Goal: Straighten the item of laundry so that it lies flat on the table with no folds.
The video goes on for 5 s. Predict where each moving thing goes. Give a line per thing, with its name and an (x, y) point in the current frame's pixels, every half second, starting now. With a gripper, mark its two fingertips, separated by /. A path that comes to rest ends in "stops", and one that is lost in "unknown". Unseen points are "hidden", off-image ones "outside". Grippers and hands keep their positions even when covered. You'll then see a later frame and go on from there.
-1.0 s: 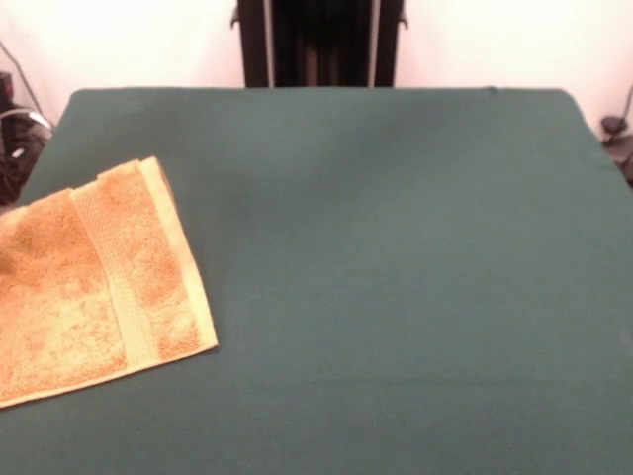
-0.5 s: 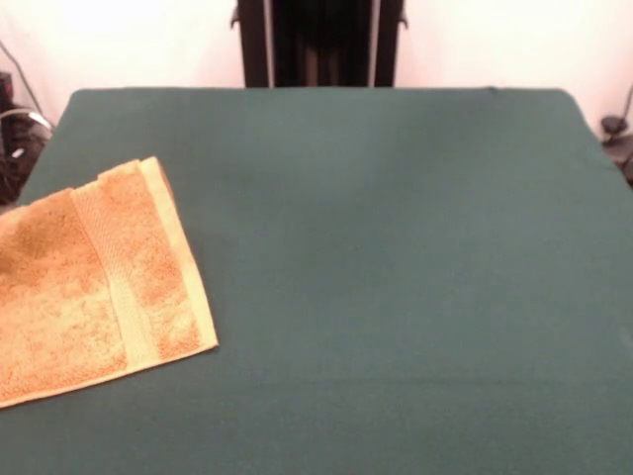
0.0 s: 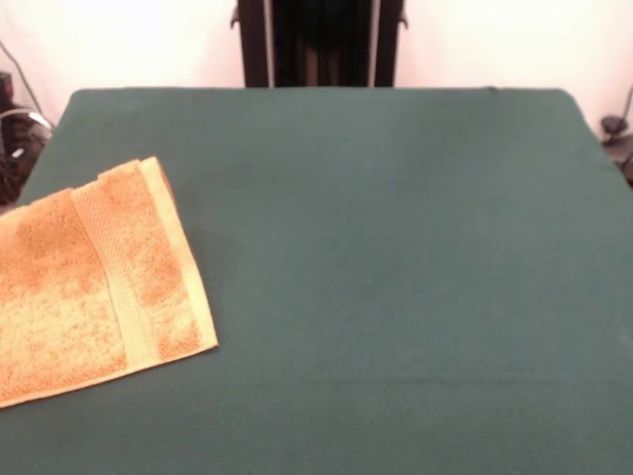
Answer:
gripper: outside outside outside outside outside outside outside outside (47, 278)/(9, 259) (129, 320)/(92, 304) (160, 366)/(124, 350)

